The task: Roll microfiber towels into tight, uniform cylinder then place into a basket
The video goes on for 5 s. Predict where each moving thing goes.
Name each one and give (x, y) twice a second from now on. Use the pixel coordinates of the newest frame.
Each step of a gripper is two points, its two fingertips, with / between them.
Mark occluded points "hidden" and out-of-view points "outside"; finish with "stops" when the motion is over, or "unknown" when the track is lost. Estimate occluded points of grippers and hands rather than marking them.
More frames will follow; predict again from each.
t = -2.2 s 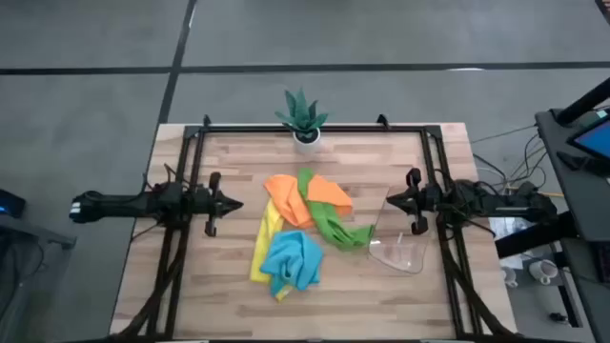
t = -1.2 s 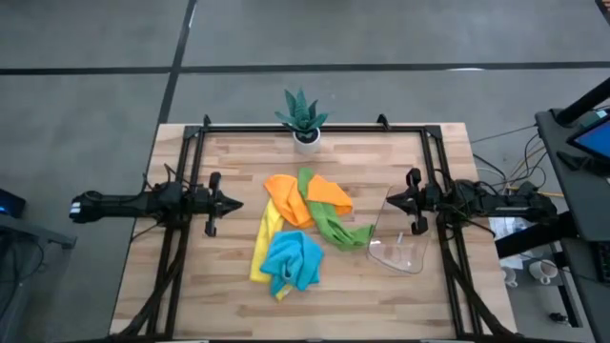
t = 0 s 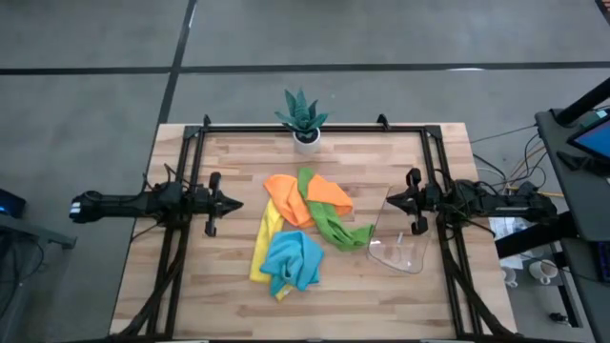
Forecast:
robot's left gripper: (246, 208)/(246, 208) (246, 208)/(246, 208) (246, 208)/(246, 208) (246, 208)/(246, 208) (246, 205)/(246, 205) (262, 183)/(262, 183) (266, 179)/(266, 179) (267, 173)/(267, 173) (264, 180)/(268, 185) (266, 179)/(272, 186) (267, 172)/(267, 172)
robot's right gripper: (387, 200)/(386, 199) (387, 200)/(386, 199) (387, 200)/(386, 199) (387, 200)/(386, 199) (387, 200)/(386, 199) (387, 200)/(386, 199) (392, 194)/(392, 193) (381, 184)/(381, 182) (365, 189)/(367, 179) stops

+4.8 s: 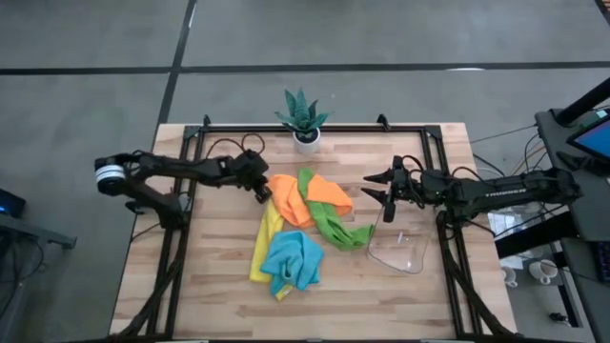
orange towel: (305, 198) (305, 198) (305, 198) (305, 198) (305, 196) (303, 192) (295, 176) (291, 169) (298, 175) (327, 169) (344, 189)
green towel: (330, 216) (330, 216) (330, 216) (330, 216) (330, 216) (327, 215) (321, 207) (321, 210) stops
robot's left gripper: (267, 179)/(268, 180) (262, 173)/(262, 174) (266, 180)/(271, 187) (268, 182)/(270, 185) (270, 179)/(270, 179) (270, 166)/(270, 166) (275, 144)/(275, 144) (279, 129)/(279, 129) (293, 125)/(293, 125) (330, 117)/(330, 117) (360, 147)/(360, 147)
robot's right gripper: (361, 188)/(363, 179) (361, 187)/(363, 178) (359, 188)/(361, 180) (358, 189)/(360, 181) (358, 189)/(360, 181) (358, 189)/(360, 181) (351, 189)/(354, 179) (345, 186)/(348, 175) (346, 185)/(348, 174) (347, 187)/(350, 177) (367, 174)/(369, 164)

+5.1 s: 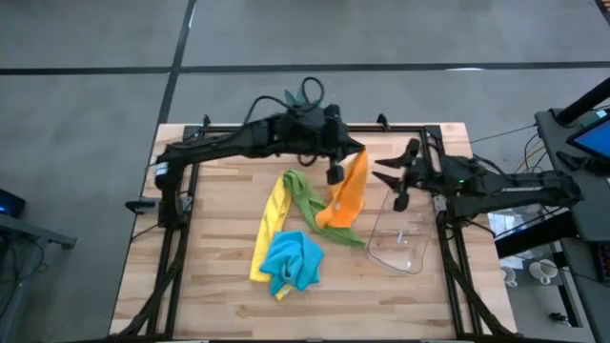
green towel: (318, 212) (318, 212) (318, 212) (318, 213) (319, 214) (313, 209) (281, 183) (261, 165) stops
blue towel: (292, 260) (292, 260) (292, 260) (292, 260) (292, 260) (292, 259) (292, 256) (293, 254) (293, 254) (286, 240) (268, 204)
yellow towel: (271, 240) (271, 240) (271, 240) (271, 240) (271, 240) (270, 240) (264, 238) (261, 237) (261, 237) (256, 231) (243, 215)
robot's left gripper: (363, 146)/(363, 146) (369, 142)/(369, 142) (355, 157)/(356, 161) (316, 156)/(317, 169) (312, 193)/(312, 196) (306, 206)/(306, 206) (265, 179)/(265, 179) (257, 149)/(257, 149) (287, 225)/(287, 225) (286, 257)/(286, 257) (258, 217)/(258, 217)
robot's right gripper: (374, 171)/(376, 162) (396, 162)/(398, 153) (394, 164)/(396, 154) (394, 163)/(396, 154) (394, 163)/(396, 155) (394, 163)/(396, 155) (393, 164)/(395, 155) (393, 164)/(395, 156) (393, 164)/(395, 156) (390, 165)/(392, 157) (386, 167)/(388, 159)

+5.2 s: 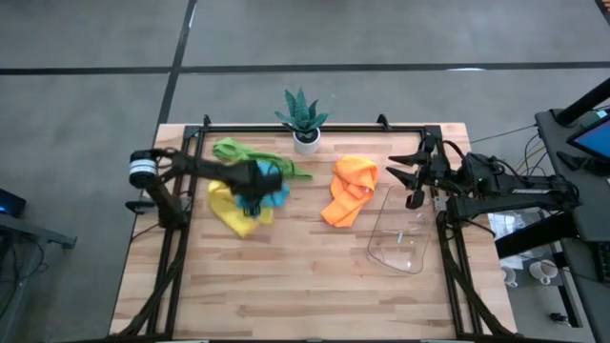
orange towel: (351, 191) (351, 191) (351, 191) (351, 191) (351, 191) (351, 191) (351, 191) (351, 191) (344, 194) (307, 208) (301, 210)
green towel: (260, 160) (247, 141) stops
blue towel: (260, 188) (254, 161) stops
yellow towel: (236, 208) (234, 195) stops
robot's left gripper: (250, 190)/(250, 190) (260, 156)/(260, 156) (302, 192)/(302, 194) (326, 210)/(322, 222) (332, 209)/(326, 218) (338, 213)/(332, 223) (341, 212)/(335, 220) (340, 213)/(336, 218) (339, 212)/(339, 212) (309, 165)/(309, 165) (318, 170)/(318, 170)
robot's right gripper: (386, 167)/(388, 159) (386, 167)/(388, 159) (386, 167)/(388, 159) (386, 168)/(388, 159) (385, 169)/(387, 160) (383, 170)/(385, 161) (383, 169)/(385, 161) (383, 169)/(385, 161) (383, 169)/(385, 160) (378, 171)/(380, 162) (360, 183)/(363, 170)

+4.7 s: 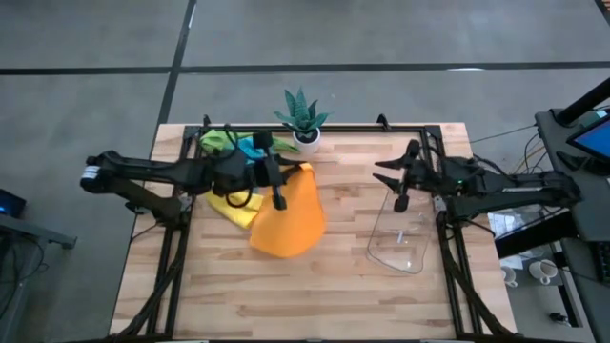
orange towel: (290, 214) (307, 208) (316, 193) (313, 195) (315, 195) (311, 197) (306, 193) (316, 208) (311, 226) (305, 226) (300, 223)
robot's left gripper: (307, 163)/(307, 163) (328, 155)/(328, 155) (316, 151)/(316, 151) (308, 161)/(308, 161) (338, 161)/(338, 161) (295, 170)/(295, 170) (327, 138)/(327, 138) (326, 175)/(326, 175) (294, 203)/(294, 203) (289, 181)/(289, 181) (292, 181)/(292, 181)
robot's right gripper: (371, 174)/(374, 165) (355, 187)/(357, 173) (351, 191)/(352, 177) (353, 184)/(354, 171) (363, 170)/(367, 155) (372, 173)/(375, 159) (364, 172)/(366, 157) (369, 167)/(372, 152) (368, 167)/(371, 152) (350, 196)/(350, 183) (335, 217)/(332, 204)

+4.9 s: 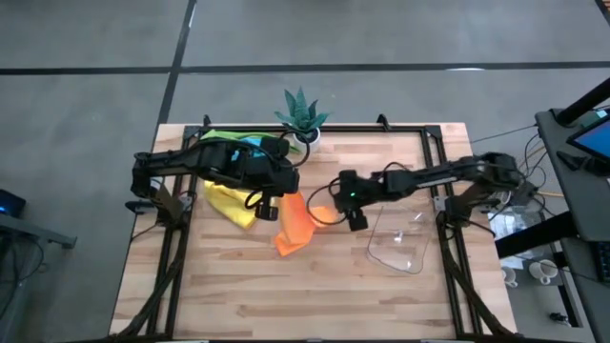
orange towel: (300, 223) (300, 223) (300, 223) (300, 223) (302, 217) (306, 202) (310, 187) (313, 171) (313, 168) (316, 182) (320, 193)
robot's left gripper: (291, 181)/(291, 181) (292, 181)/(292, 181) (292, 181)/(292, 181) (292, 181)/(292, 181) (290, 172)/(290, 172) (280, 152)/(280, 152) (272, 146)/(272, 146) (259, 147)/(259, 147) (257, 144)/(257, 144) (266, 168)/(266, 168) (271, 192)/(271, 192)
robot's right gripper: (338, 213)/(335, 200) (336, 223)/(332, 211) (334, 224)/(332, 211) (333, 220)/(332, 213) (344, 205)/(344, 205) (368, 177)/(368, 177) (371, 167)/(371, 166) (375, 148)/(375, 148) (375, 152)/(375, 152) (373, 170)/(373, 170) (372, 194)/(372, 194)

